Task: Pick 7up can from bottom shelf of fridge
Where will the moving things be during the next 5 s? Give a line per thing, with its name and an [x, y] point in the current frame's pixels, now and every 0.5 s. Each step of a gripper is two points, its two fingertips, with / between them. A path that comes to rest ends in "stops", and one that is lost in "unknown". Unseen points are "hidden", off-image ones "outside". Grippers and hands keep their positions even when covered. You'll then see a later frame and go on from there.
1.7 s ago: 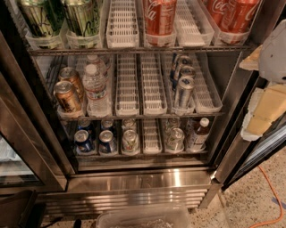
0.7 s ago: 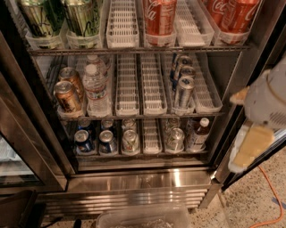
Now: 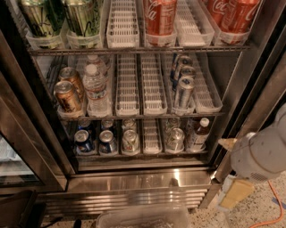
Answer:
robot gripper: [219, 141]/[220, 209] [212, 146]/[214, 212] [207, 148]/[209, 213] [197, 149]/[194, 210] [192, 149]/[185, 205] [190, 150]/[180, 203] [190, 155]/[175, 205] [194, 150]/[171, 193] [197, 144]/[166, 182] [198, 142]/[162, 173] [198, 143]/[163, 174]

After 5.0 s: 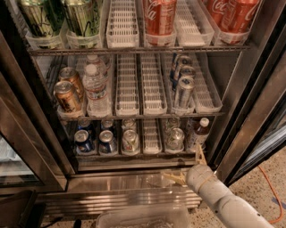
robot gripper: [198, 143]/[163, 174] [194, 144]/[164, 168] [189, 144]/[167, 160] [186, 143]/[169, 153] [189, 140]/[167, 151] [187, 139]/[165, 150] [187, 136]/[164, 146] [186, 134]/[163, 142] [187, 133]/[164, 139] [186, 132]/[164, 139] [185, 131]/[163, 138]

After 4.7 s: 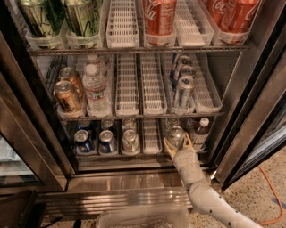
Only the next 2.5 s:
green 7up can: [176, 138] [174, 136] [172, 135] [170, 136] [169, 145] [168, 153]
green 7up can: [172, 125] [172, 126] [173, 128] [173, 130] [175, 136] [176, 139]
robot gripper: [186, 132]/[164, 138] [184, 131]/[162, 138] [181, 129]/[161, 137] [180, 130]/[160, 138] [179, 138]/[158, 149] [178, 145]/[156, 159]

